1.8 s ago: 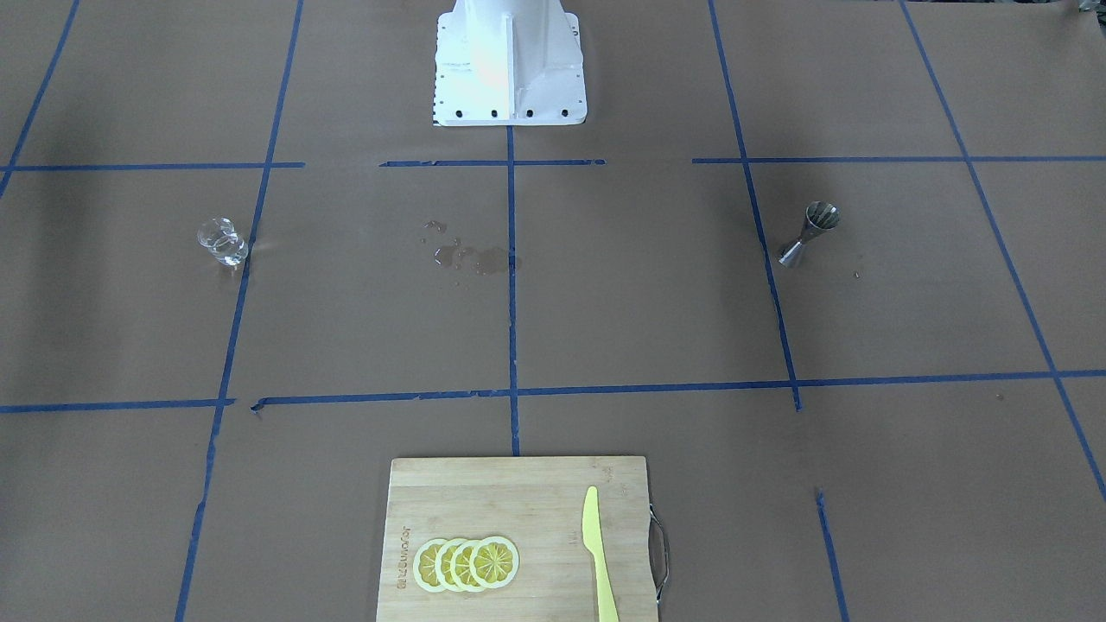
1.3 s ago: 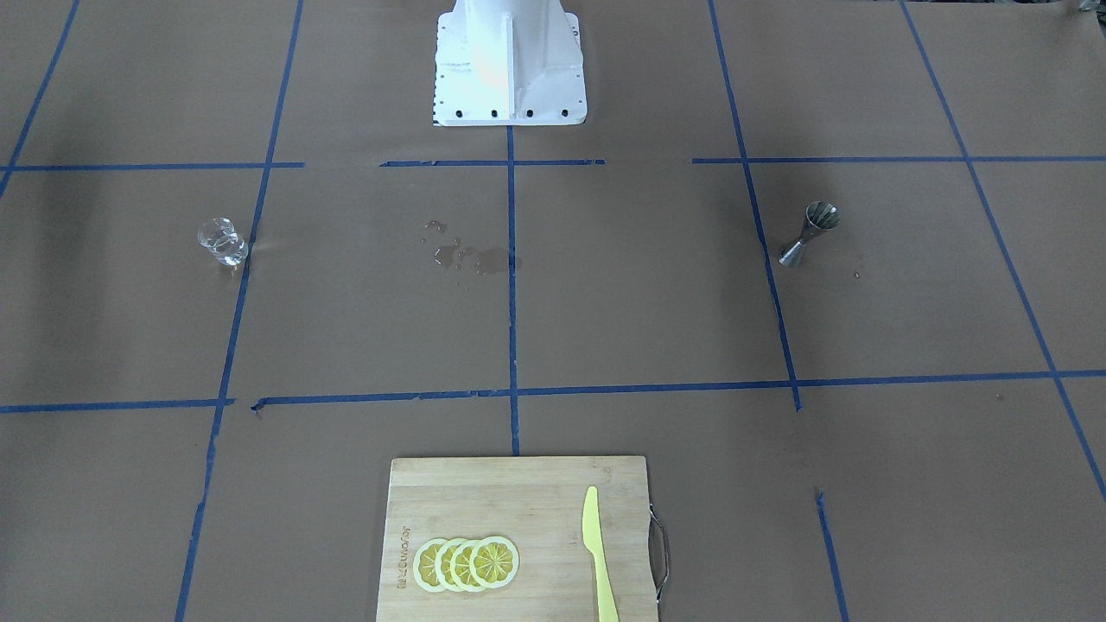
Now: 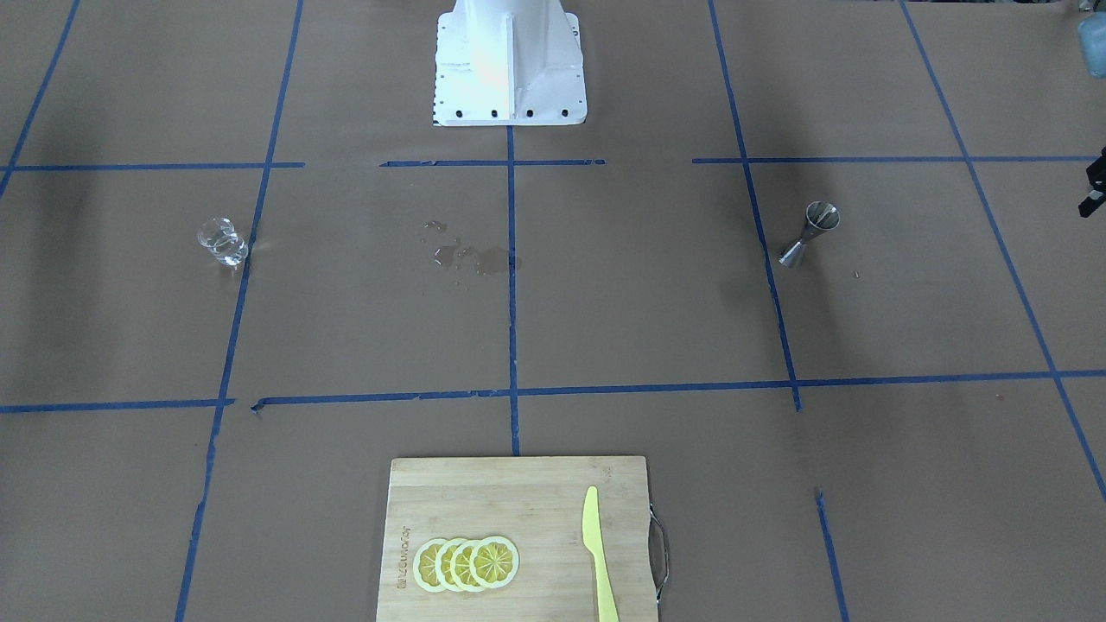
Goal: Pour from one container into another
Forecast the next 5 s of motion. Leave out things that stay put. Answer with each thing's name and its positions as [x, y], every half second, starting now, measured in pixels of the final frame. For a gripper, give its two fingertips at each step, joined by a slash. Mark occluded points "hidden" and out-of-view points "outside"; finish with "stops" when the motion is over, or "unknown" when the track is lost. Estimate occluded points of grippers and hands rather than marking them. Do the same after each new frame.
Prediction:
robot's left gripper: outside/[1088, 215] [1006, 247]/[947, 221] [936, 206]/[888, 171] [865, 206]/[819, 176] [853, 205]/[803, 183] [849, 210]/[795, 192] [831, 225]/[777, 209] [823, 231]/[767, 216] [832, 236]/[776, 222] [840, 250]/[783, 238] [836, 258]/[781, 246]

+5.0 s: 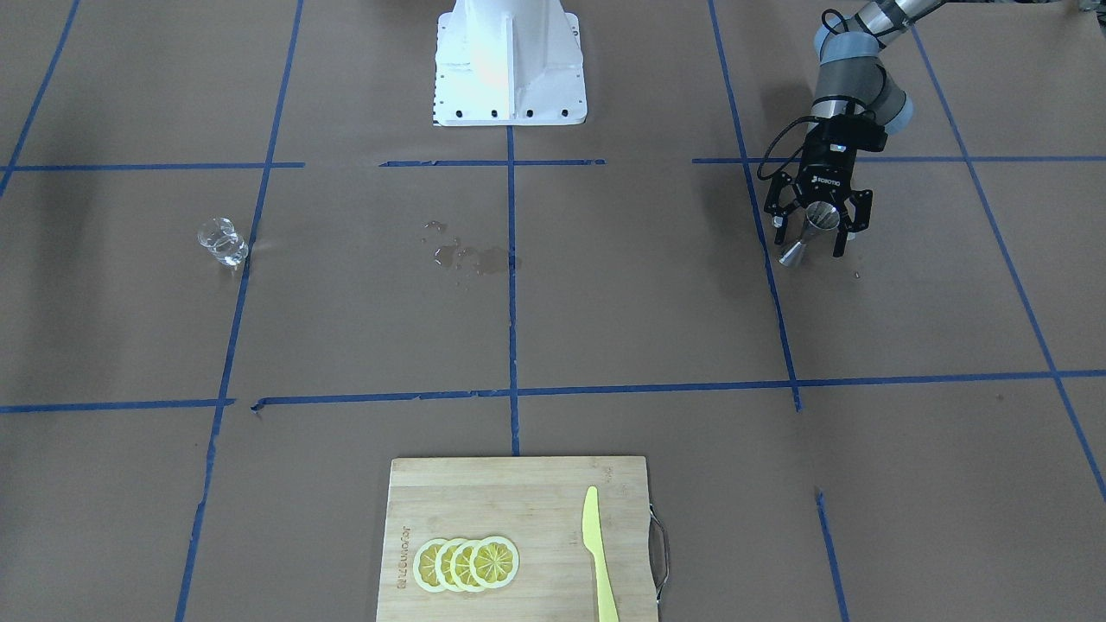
steel jigger: [809, 233] [809, 233] [813, 233] [817, 224] [809, 213] [785, 208] [752, 210] [719, 213] stops
robot's left gripper: [835, 258]/[780, 246] [828, 260]/[781, 250] [822, 260]/[788, 252] [815, 253]/[800, 249] [801, 241]/[787, 236] [781, 237]/[767, 231] [745, 238]/[731, 232] [711, 246]/[697, 240] stops
robot's right gripper: outside outside outside outside outside outside [61, 265]/outside [130, 250]/[64, 277] [209, 220]/[144, 235] [237, 206]/[171, 213] [243, 203]/[179, 208]

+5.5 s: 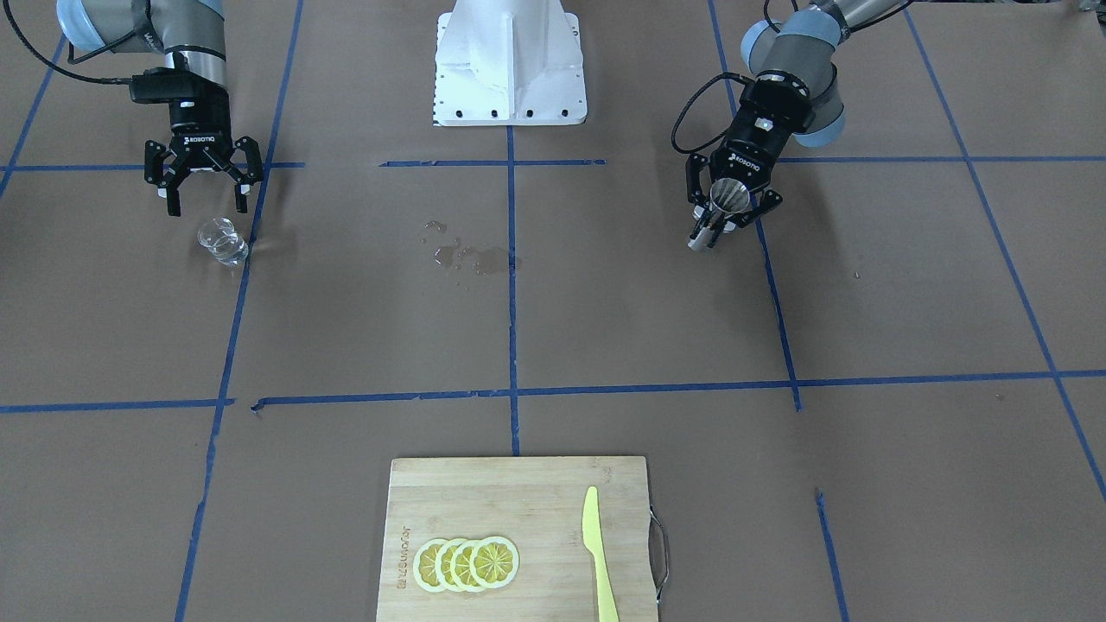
small clear glass cup: [223, 244] [223, 244] [223, 244] [223, 244] [223, 244] [223, 244] [223, 244] [224, 244] [226, 244] [230, 244] [245, 241]
robot's right gripper: [240, 213]/[178, 217] [247, 219]/[186, 222] [258, 224]/[198, 227] [266, 226]/[207, 230] [260, 233]/[201, 235] [253, 241]/[194, 242] [253, 245]/[194, 246] [257, 249]/[197, 250] [268, 264]/[212, 264] [258, 271]/[216, 270] [255, 268]/[221, 268]

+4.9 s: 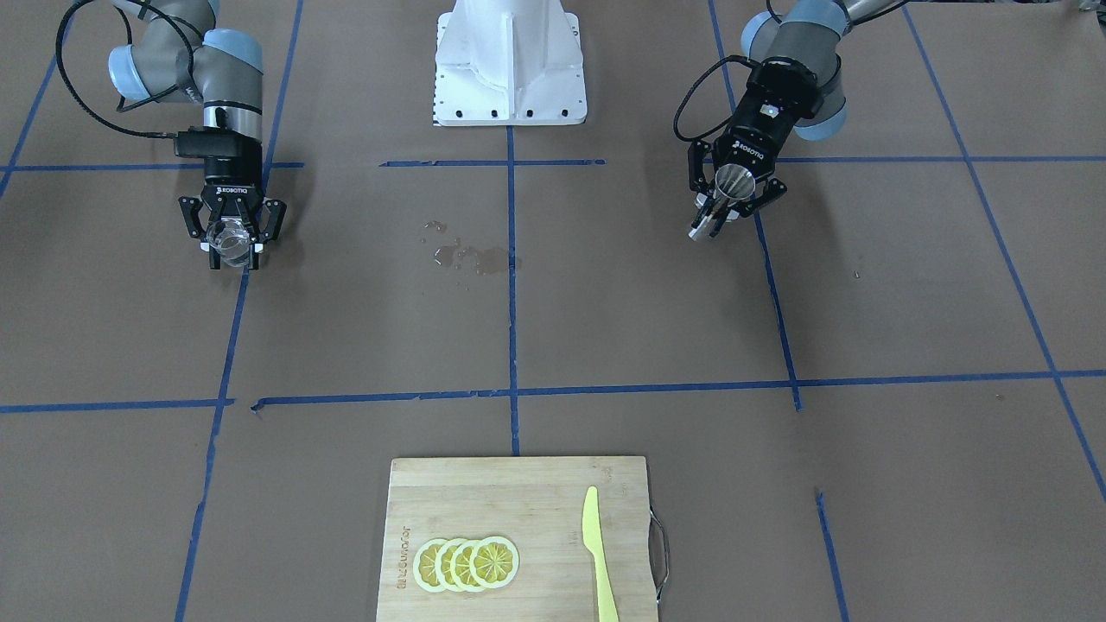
steel jigger: [721, 200] [690, 204] [659, 207] [631, 212] [605, 219] [580, 226] [538, 230] [504, 234] [491, 235] [480, 233] [473, 232]
small clear glass cup: [233, 244] [292, 230] [351, 216] [399, 196] [435, 168] [470, 141] [455, 161] [440, 174] [431, 168] stops
robot's left gripper: [711, 236]/[697, 229] [708, 236]/[694, 229] [669, 242]/[655, 235] [613, 257]/[599, 249] [589, 269]/[576, 261] [573, 261]/[561, 253] [530, 257]/[519, 249] [493, 268]/[482, 259] [485, 270]/[474, 261] [469, 265]/[459, 256] [464, 265]/[453, 256]
robot's right gripper: [253, 270]/[219, 270] [278, 259]/[242, 260] [361, 246]/[326, 250] [434, 228]/[398, 232] [501, 187]/[465, 192] [497, 168]/[459, 173] [475, 195]/[436, 198] [460, 210]/[419, 212] [448, 201]/[406, 202] stops

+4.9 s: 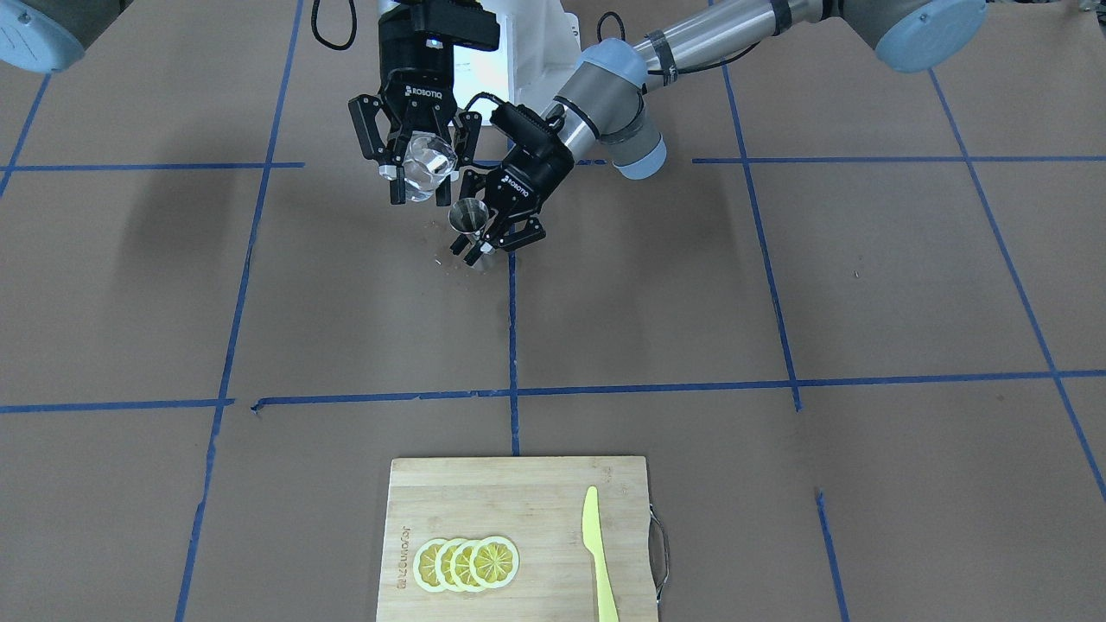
steel jigger: [473, 232] [472, 232] [471, 232] [470, 231] [469, 230] [468, 229] [467, 227] [467, 226] [467, 226] [467, 226] [503, 252]
small clear glass cup: [427, 166] [427, 167] [428, 168] [428, 170] [425, 172] [420, 174] [416, 177] [416, 179] [422, 182] [427, 186] [400, 193]
robot's right gripper: [442, 200]/[402, 199] [436, 202]/[399, 200] [438, 201]/[404, 198] [433, 204]/[401, 201] [426, 206]/[397, 202] [419, 209]/[390, 205] [411, 212]/[384, 207] [409, 213]/[384, 208] [412, 213]/[386, 208] [433, 220]/[399, 217] [436, 225]/[394, 225]

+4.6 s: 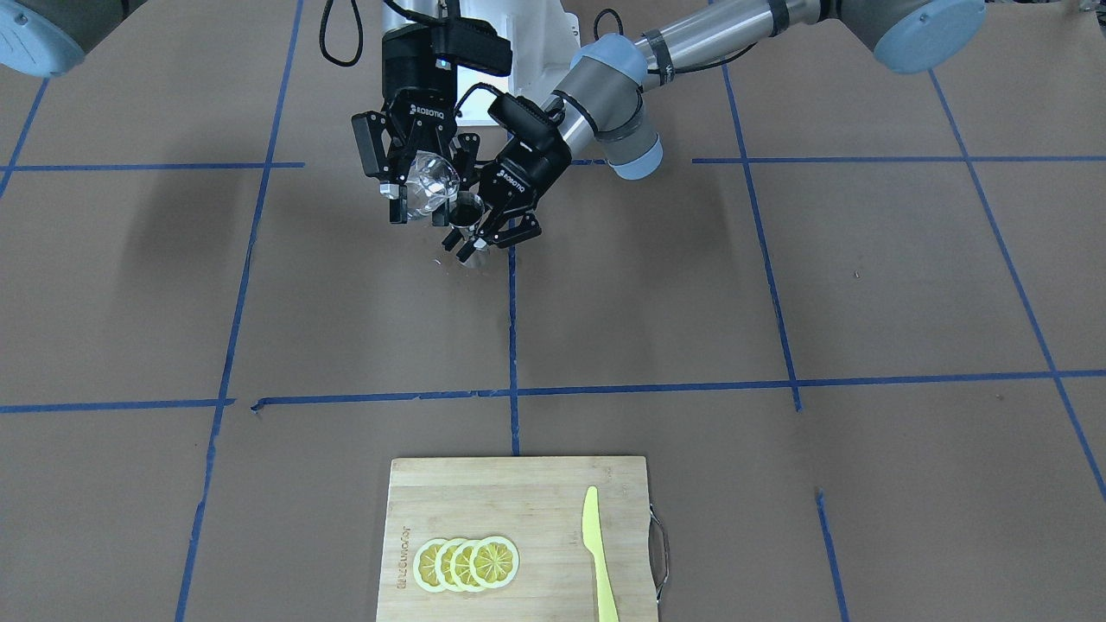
steel jigger: [467, 226] [515, 260] [627, 275] [781, 278] [886, 259] [957, 245] [932, 248] [907, 252] [889, 252] [878, 251] [874, 249]
small clear glass cup: [429, 187] [390, 195] [344, 212] [291, 233] [287, 243] [287, 250] stops
robot's left gripper: [457, 262]/[445, 252] [485, 294]/[472, 284] [603, 326]/[587, 317] [772, 321]/[756, 315] [915, 275]/[899, 271] [963, 277]/[949, 275] [936, 281]/[923, 279] [905, 283]/[892, 281] [884, 283]/[871, 281] [876, 282]/[863, 280] [870, 282]/[857, 279]
robot's right gripper: [439, 220]/[401, 218] [425, 228]/[381, 229] [355, 248]/[309, 249] [313, 267]/[269, 267] [310, 276]/[266, 275] [311, 283]/[268, 282] stops

